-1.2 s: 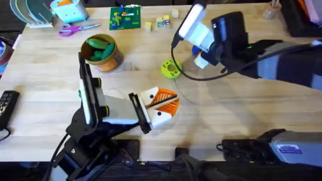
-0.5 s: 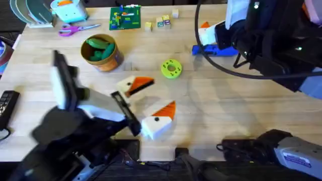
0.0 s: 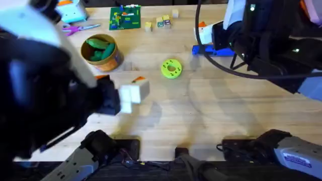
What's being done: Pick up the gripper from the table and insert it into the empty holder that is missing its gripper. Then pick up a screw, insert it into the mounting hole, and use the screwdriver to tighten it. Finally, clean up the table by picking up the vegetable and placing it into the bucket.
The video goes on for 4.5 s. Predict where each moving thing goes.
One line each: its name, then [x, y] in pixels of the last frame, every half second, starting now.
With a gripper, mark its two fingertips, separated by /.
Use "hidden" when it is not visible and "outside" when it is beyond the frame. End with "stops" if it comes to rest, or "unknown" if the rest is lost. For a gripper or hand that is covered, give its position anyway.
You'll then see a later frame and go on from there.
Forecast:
green toy vegetable: hidden [89, 100] [89, 100] [89, 100] [89, 100] [89, 101] [80, 89] [72, 68] [79, 61] [86, 55]
left gripper: [109, 76]/[142, 78] [101, 63]/[125, 66] [98, 79]/[98, 91] [96, 91]/[77, 110] [96, 91]/[79, 106] [93, 96]/[84, 104] [84, 85]/[78, 89] [76, 60]/[69, 67] [86, 48]/[76, 62] [97, 36]/[84, 58]

